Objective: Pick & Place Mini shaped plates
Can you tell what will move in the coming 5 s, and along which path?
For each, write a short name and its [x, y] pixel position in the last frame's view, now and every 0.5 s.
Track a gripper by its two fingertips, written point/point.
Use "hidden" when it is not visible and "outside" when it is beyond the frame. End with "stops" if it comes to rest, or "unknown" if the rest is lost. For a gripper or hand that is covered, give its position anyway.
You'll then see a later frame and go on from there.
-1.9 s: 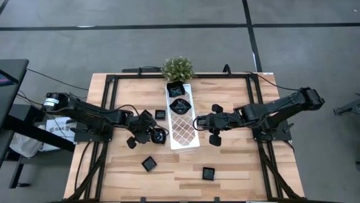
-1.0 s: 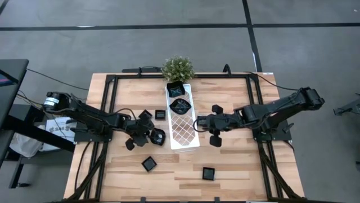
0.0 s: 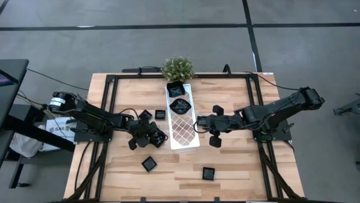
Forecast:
black leaf-shaped dish: [157, 138] [156, 138] [156, 137] [155, 121] [153, 104] [159, 83] [176, 93] [181, 102] [181, 104] stops
robot's left gripper: [155, 140]/[152, 143] [153, 142]/[153, 142] [152, 142]/[151, 142] [153, 131]/[153, 132] [152, 114]/[152, 114] [161, 91]/[161, 92] [178, 99]/[178, 99] [183, 110]/[183, 110] [181, 111]/[181, 112] stops
robot's right gripper: [202, 130]/[202, 128] [203, 130]/[203, 128] [203, 130]/[203, 128] [202, 129]/[202, 127] [208, 111]/[208, 110] [208, 106]/[208, 104] [214, 104]/[215, 102] [218, 104]/[218, 102] stops

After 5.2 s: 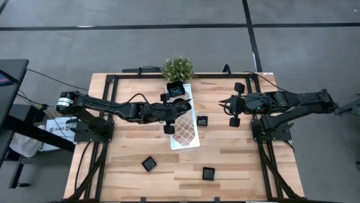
robot's left gripper: [181, 109]/[181, 114] [178, 102]/[179, 108] [160, 101]/[162, 106] [145, 109]/[148, 111] [136, 112]/[139, 112] [138, 108]/[142, 109] [142, 113]/[145, 114] [142, 114]/[145, 115] [143, 115]/[145, 116] stops

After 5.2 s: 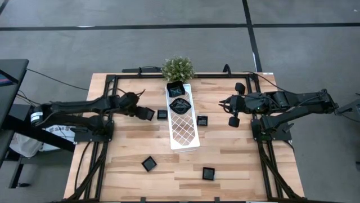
black square dish: [148, 114] [154, 115] [160, 116] [171, 120] [182, 126] [184, 128] stops
robot's left gripper: [144, 112]/[144, 112] [144, 110]/[144, 110] [153, 112]/[153, 112] [166, 119]/[166, 119] [179, 126]/[179, 126] [179, 130]/[179, 130] [178, 127]/[179, 127] [178, 126]/[179, 127] [177, 129]/[180, 130] [173, 130]/[176, 131] [161, 119]/[163, 122]
robot's right gripper: [219, 105]/[219, 103] [219, 105]/[219, 103] [219, 105]/[219, 103] [219, 106]/[219, 104] [220, 110]/[220, 108] [220, 110]/[220, 108] [220, 110]/[220, 108] [220, 110]/[220, 108] [220, 110]/[220, 108] [220, 111]/[220, 108] [213, 115]/[214, 113]

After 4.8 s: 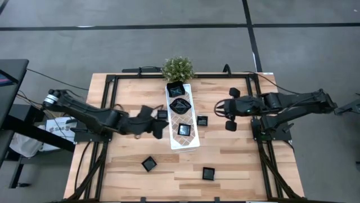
robot's left gripper: [166, 122]/[168, 124] [151, 115]/[153, 119] [141, 110]/[142, 115] [140, 101]/[142, 105] [141, 95]/[143, 99] [141, 92]/[143, 96] stops
robot's right gripper: [216, 111]/[217, 108] [206, 121]/[206, 118] [202, 119]/[202, 117] [201, 114]/[202, 112] [202, 114]/[202, 112] [201, 114]/[201, 112] [201, 119]/[201, 114] [201, 119]/[202, 115] [202, 118]/[202, 117] stops

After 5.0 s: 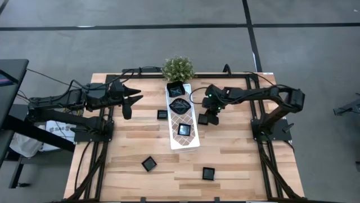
black square dish: [204, 120] [206, 113] [208, 107] [203, 99] [196, 107] [189, 118] [185, 125] [183, 125] [184, 125] [185, 126] [184, 128]
robot's left gripper: [141, 91]/[143, 96] [141, 91]/[143, 96] [141, 91]/[143, 96] [142, 92]/[143, 96] [149, 96]/[150, 100] [150, 100]/[151, 105] [153, 113]/[153, 118] [157, 122]/[156, 126] stops
robot's right gripper: [203, 116]/[203, 115] [207, 109]/[207, 109] [209, 103]/[209, 103] [207, 93]/[207, 93] [197, 101]/[197, 100] [189, 113]/[189, 113] [184, 121]/[184, 121] [184, 122]/[184, 122] [184, 120]/[184, 120] [186, 124]/[186, 124] [185, 124]/[185, 124]

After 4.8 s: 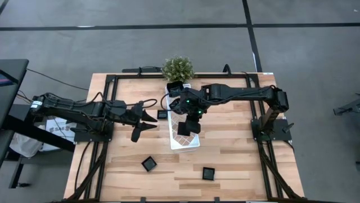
robot's left gripper: [157, 121]/[157, 126] [157, 121]/[157, 126] [157, 121]/[157, 126] [156, 126]/[155, 131] [155, 135]/[154, 140] [156, 132]/[155, 136] stops
robot's right gripper: [185, 124]/[185, 124] [185, 125]/[185, 124] [185, 125]/[185, 122] [202, 114]/[202, 111] [218, 124]/[219, 120] [221, 146]/[222, 143] [222, 163]/[222, 160] [214, 160]/[214, 157] [208, 165]/[207, 160] [209, 171]/[208, 167] [209, 174]/[208, 170]

